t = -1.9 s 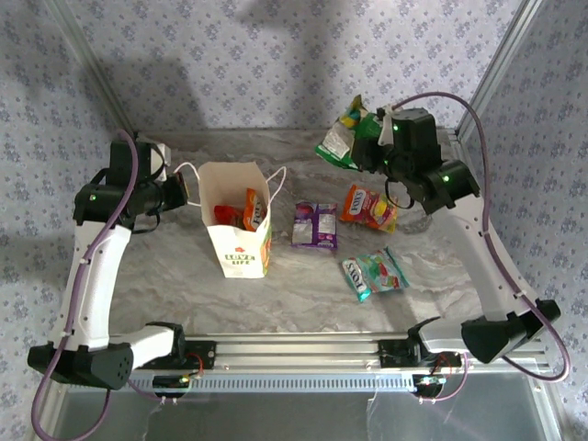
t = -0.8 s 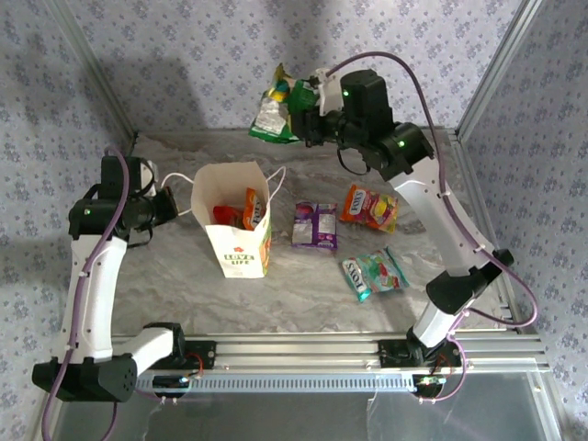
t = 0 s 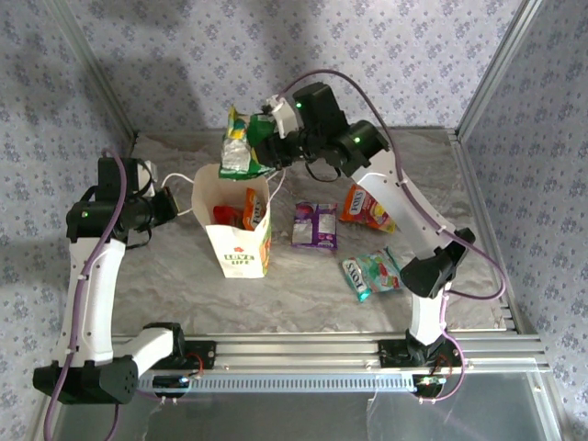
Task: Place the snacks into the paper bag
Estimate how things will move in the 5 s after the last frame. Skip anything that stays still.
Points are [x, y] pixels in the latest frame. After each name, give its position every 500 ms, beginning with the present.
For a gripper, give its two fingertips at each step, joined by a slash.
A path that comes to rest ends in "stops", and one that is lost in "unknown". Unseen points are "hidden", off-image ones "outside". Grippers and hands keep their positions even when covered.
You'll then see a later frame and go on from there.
green snack bag: [248, 145] [237, 164] [229, 175] [228, 186] [231, 198] [233, 210] stops
robot's right gripper: [255, 153]/[260, 151] [244, 171]/[248, 168] [233, 183]/[237, 180] [236, 186]/[240, 183] [234, 190]/[246, 184] [235, 187]/[250, 178] [260, 185]/[276, 173] [311, 186]/[337, 178] [365, 195]/[392, 206] [377, 222]/[401, 240] [377, 242]/[399, 264]

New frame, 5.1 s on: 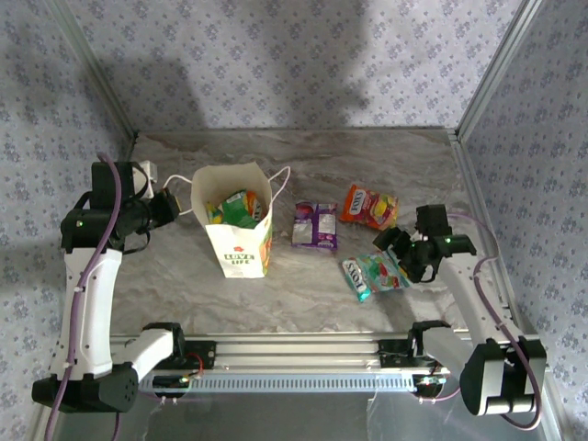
teal Fox's candy bag: [374, 274] [374, 274] [374, 274] [372, 273] [371, 273] [369, 272] [366, 271] [356, 265] [352, 263] stops
robot's right gripper: [378, 246]/[399, 268] [379, 251]/[399, 275] [381, 261]/[401, 288] [375, 267]/[395, 293] [366, 266]/[387, 292] [361, 263]/[382, 289] [359, 265]/[378, 286] [352, 258]/[371, 277] [350, 258]/[366, 272] [349, 260]/[362, 271] [353, 260]/[360, 265]

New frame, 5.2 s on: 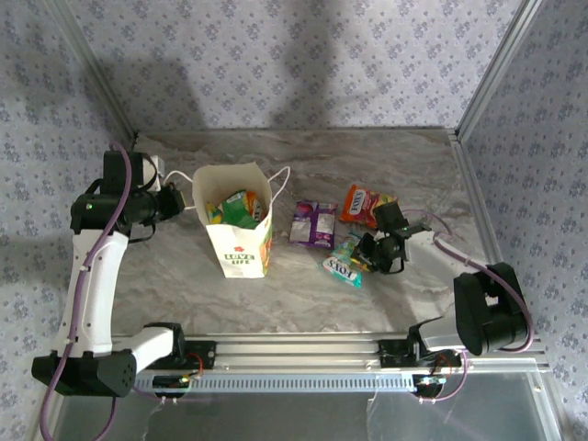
teal Fox's candy bag: [351, 260] [356, 256] [357, 247] [356, 234] [356, 204] [355, 170] [337, 131] [308, 105] [268, 105] [239, 135] [231, 156]
robot's right gripper: [354, 260]/[359, 264] [360, 258]/[363, 260] [364, 249]/[366, 250] [360, 236]/[362, 237] [358, 206]/[360, 206] [359, 175]/[361, 175] [343, 138]/[344, 138] [318, 111]/[320, 111] [278, 112]/[279, 112] [246, 140]/[247, 139] [239, 161]/[240, 160]

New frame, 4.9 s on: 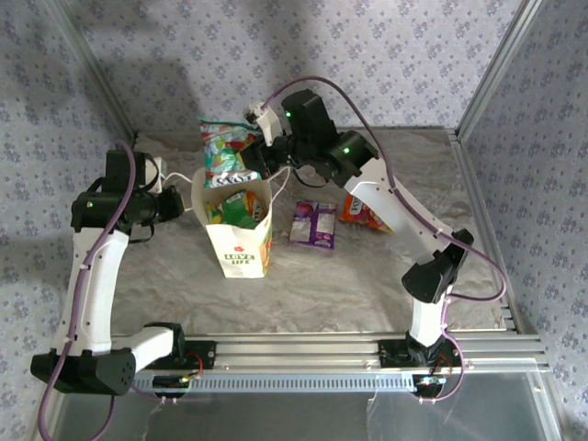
teal Fox's candy bag: [231, 153] [231, 167] [231, 180] [231, 193] [232, 195] [232, 200] [231, 212] stops
robot's right gripper: [239, 156]/[240, 156] [240, 179]/[240, 179] [242, 191]/[243, 190] [242, 193]/[243, 192] [236, 192]/[237, 191] [238, 199]/[242, 197] [237, 198]/[247, 192] [252, 187]/[263, 179] [292, 176]/[306, 168] [333, 178]/[350, 174] [334, 198]/[354, 196]

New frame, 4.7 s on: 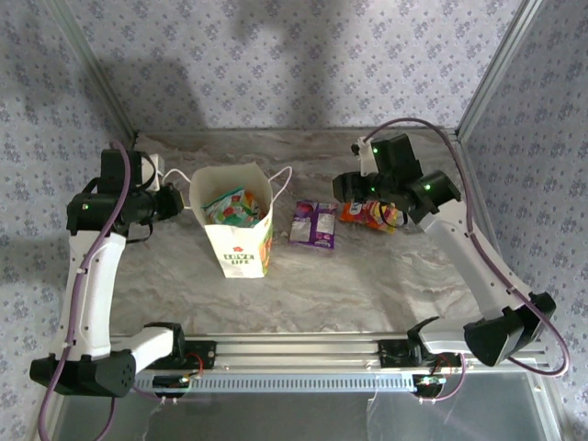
robot's right gripper: [336, 187]/[355, 184] [335, 200]/[357, 198] [326, 213]/[347, 213] [321, 223]/[344, 224] [317, 225]/[341, 230] [314, 228]/[338, 235] [307, 225]/[329, 231] [308, 226]/[328, 231] [308, 229]/[319, 231] [310, 227]/[314, 228] [315, 226]/[317, 226]

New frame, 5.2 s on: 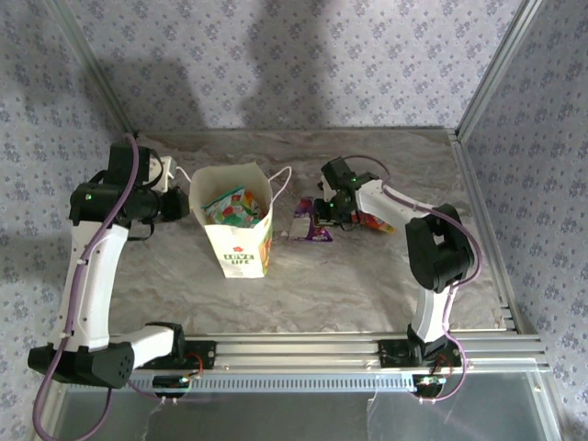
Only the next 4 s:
purple snack bag: [312, 220] [317, 210] [326, 196] [335, 179] [342, 161] [315, 145] [287, 129] [260, 130] [233, 141]
robot's right gripper: [318, 224]/[319, 224] [322, 216]/[323, 216] [332, 202]/[334, 202] [341, 190]/[343, 190] [350, 171]/[353, 171] [339, 154]/[342, 153] [310, 133]/[313, 131] [267, 144]/[269, 142] [246, 148]/[247, 146]

